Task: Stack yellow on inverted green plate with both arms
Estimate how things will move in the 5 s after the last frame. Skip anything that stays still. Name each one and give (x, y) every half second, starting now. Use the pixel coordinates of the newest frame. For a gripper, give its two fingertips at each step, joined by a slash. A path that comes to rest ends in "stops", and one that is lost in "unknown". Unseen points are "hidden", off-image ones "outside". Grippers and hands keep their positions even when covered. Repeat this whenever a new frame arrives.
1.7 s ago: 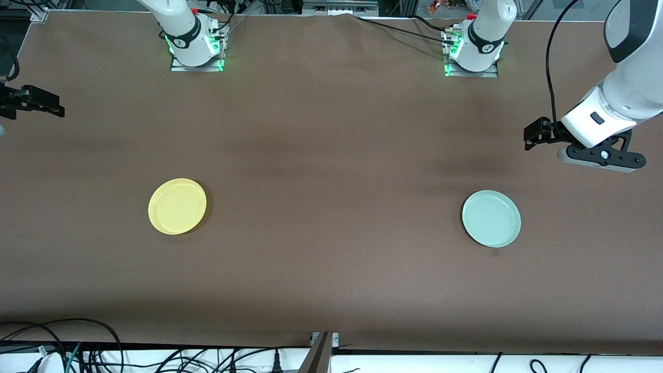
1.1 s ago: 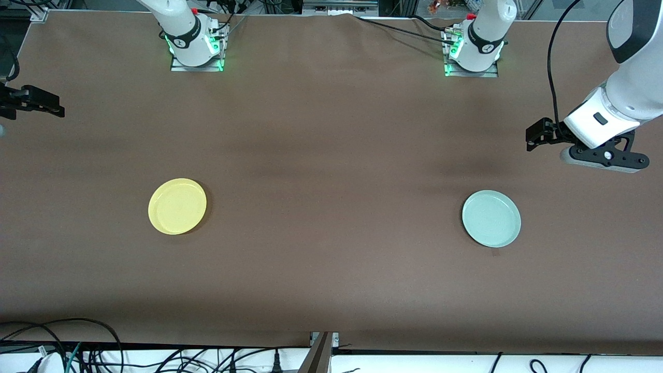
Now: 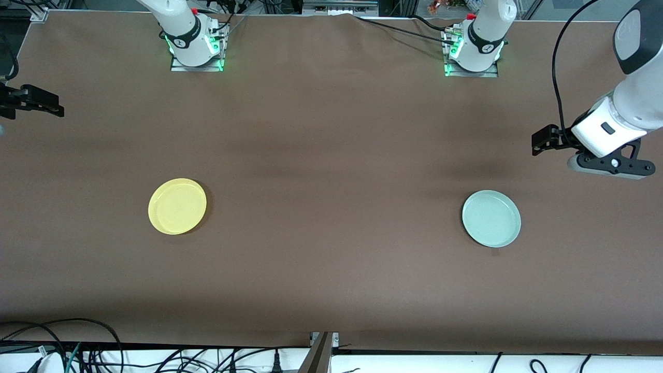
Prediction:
pale green plate: (491, 219) (491, 219) (491, 219) (491, 219) (493, 219) (497, 220) (500, 221) (502, 212) (469, 192) (409, 180) (405, 178)
robot's left gripper: (535, 152)/(575, 157) (543, 169)/(579, 172) (526, 203)/(557, 210) (513, 212)/(539, 222) (505, 216)/(527, 226) (514, 223)/(518, 225) (524, 230)/(525, 230) (548, 223)/(549, 224) (500, 193)/(501, 194) (420, 166)/(421, 166) (416, 165)/(416, 165)
robot's right gripper: (15, 115)/(61, 113) (15, 114)/(60, 112) (14, 114)/(60, 112) (14, 114)/(60, 112) (17, 118)/(62, 116) (24, 137)/(67, 136) (61, 162)/(97, 161) (86, 176)/(118, 175) (107, 184)/(136, 184) (124, 185)/(149, 187) (135, 192)/(158, 195)

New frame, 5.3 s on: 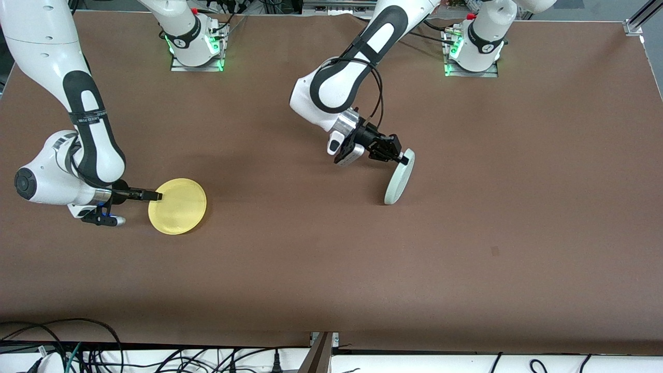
yellow plate: (177, 206) (177, 206) (177, 206) (176, 205) (176, 203) (171, 199) (162, 195) (154, 190) (186, 188) (249, 193) (309, 183)
pale green plate: (399, 177) (392, 178) (391, 179) (392, 179) (392, 178) (385, 178) (375, 180) (364, 181) stops
robot's left gripper: (407, 162)/(407, 162) (400, 165)/(400, 165) (400, 163)/(401, 163) (399, 164)/(399, 163) (402, 164)/(402, 164) (391, 158)/(392, 158) (363, 159)/(368, 156) (325, 167)/(349, 162) (333, 191)/(363, 183) (424, 216)/(461, 212) (521, 205)/(562, 206)
robot's right gripper: (138, 193)/(159, 196) (145, 194)/(155, 196) (146, 194)/(155, 196) (148, 195)/(156, 196) (152, 196)/(153, 196) (151, 197)/(152, 197) (140, 195)/(140, 195) (122, 188)/(123, 188) (155, 189)/(156, 189) (219, 194)/(219, 194) (279, 180)/(280, 180)

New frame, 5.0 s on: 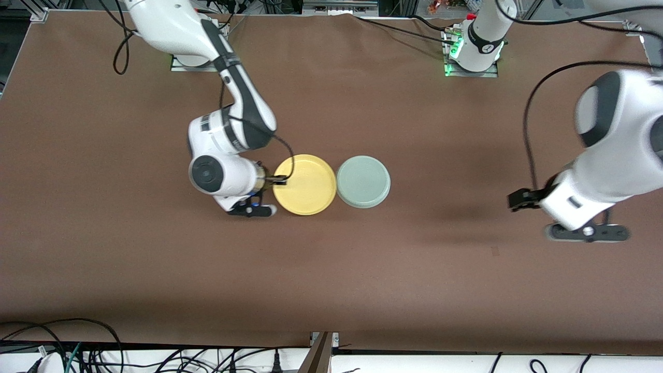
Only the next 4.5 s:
yellow plate: (305, 184) (346, 175) (360, 179) stops
robot's left gripper: (513, 207)/(554, 208) (533, 164)/(575, 170) (543, 149)/(584, 153) (549, 148)/(591, 153) (546, 151)/(589, 155) (545, 150)/(588, 155) stops
robot's right gripper: (274, 181)/(275, 181) (320, 168)/(321, 168) (334, 171)/(335, 171) (335, 172)/(336, 172) (318, 172)/(337, 176) (224, 185)/(256, 184) (159, 183)/(192, 182) (91, 163)/(127, 162) (27, 119)/(70, 118) (26, 106)/(70, 105)

